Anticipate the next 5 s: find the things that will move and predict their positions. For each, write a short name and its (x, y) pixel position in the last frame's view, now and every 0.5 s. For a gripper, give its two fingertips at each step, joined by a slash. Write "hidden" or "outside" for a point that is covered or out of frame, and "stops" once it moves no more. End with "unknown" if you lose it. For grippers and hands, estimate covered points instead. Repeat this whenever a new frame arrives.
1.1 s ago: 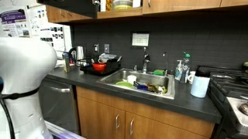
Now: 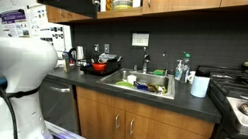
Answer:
wooden cabinet door: (71, 6) (71, 6) (71, 6) (71, 6) (71, 6) (72, 5) (74, 5) (77, 5) (80, 5) (84, 5) (88, 5)

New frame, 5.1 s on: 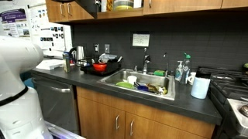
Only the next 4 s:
wooden cabinet door: (88, 5) (95, 6) (104, 7) (114, 7) (118, 7) stops
gripper: outside outside outside outside outside outside outside (88, 3)/(77, 7) (84, 23)/(72, 25)

